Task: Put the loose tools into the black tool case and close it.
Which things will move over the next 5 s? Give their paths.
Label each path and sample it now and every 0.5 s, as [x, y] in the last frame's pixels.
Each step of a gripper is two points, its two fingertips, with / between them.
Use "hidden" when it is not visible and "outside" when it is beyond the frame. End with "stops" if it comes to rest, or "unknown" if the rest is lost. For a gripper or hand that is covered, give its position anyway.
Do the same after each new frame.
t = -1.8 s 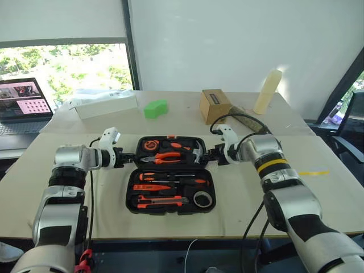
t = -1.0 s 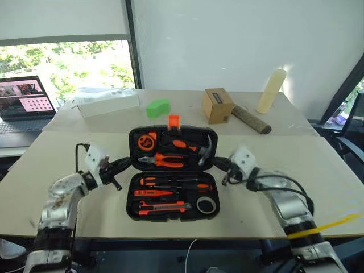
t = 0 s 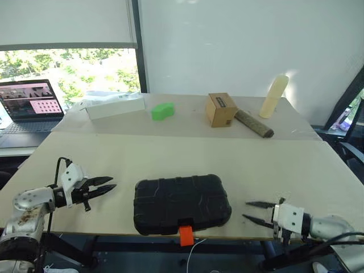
black tool case with orange latch: [179, 205] [179, 203] [174, 189] [177, 188] [175, 186] [175, 185] stops
left gripper: [113, 178]/[117, 185] [128, 197]/[128, 199] [135, 205]/[135, 207] [137, 162]/[137, 164] [150, 156]/[150, 158] [162, 159]/[162, 160] [168, 167]/[168, 169] stops
right gripper: [245, 203]/[242, 214] [212, 225]/[212, 226] [205, 200]/[205, 201] [210, 196]/[210, 198] [210, 196]/[210, 198] [205, 196]/[205, 198] [196, 196]/[196, 198] [191, 199]/[191, 200] [190, 202]/[190, 203] [189, 205]/[188, 206] [187, 207]/[186, 209]

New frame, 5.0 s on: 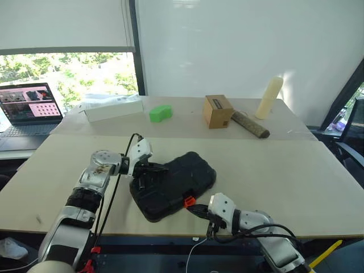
black tool case with orange latch: [172, 186] [170, 184] [170, 184] [170, 184] [168, 183] [166, 182] stops
left gripper: [168, 168]/[168, 170] [169, 168]/[169, 171] [169, 170]/[169, 172] [168, 170]/[168, 172] [166, 170]/[166, 171] [165, 169]/[165, 171] [164, 169]/[164, 171] [164, 169]/[164, 171] [163, 170]/[163, 172] stops
right gripper: [187, 207]/[186, 209] [187, 202]/[187, 204] [192, 202]/[192, 203] [192, 204]/[192, 206] [190, 200]/[189, 202] [185, 199]/[184, 201] [180, 189]/[179, 190] [189, 188]/[183, 194] [193, 193]/[184, 200] [189, 194]/[180, 201] [186, 195]/[178, 202]

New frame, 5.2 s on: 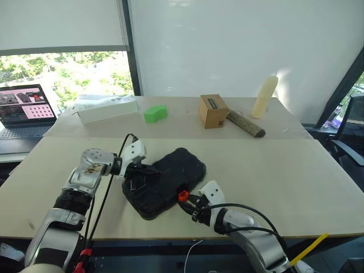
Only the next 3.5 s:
left gripper: [161, 171]/[161, 173] [161, 171]/[161, 173] [161, 171]/[161, 173] [161, 171]/[161, 173] [162, 171]/[162, 172] [162, 171]/[162, 172] [145, 172]/[147, 179] [119, 174]/[125, 188]
right gripper: [185, 196]/[177, 202] [186, 194]/[178, 201] [190, 193]/[182, 202] [193, 195]/[187, 203] [186, 196]/[183, 200] [182, 196]/[181, 197] [202, 192]/[198, 201] [233, 187]/[223, 208]

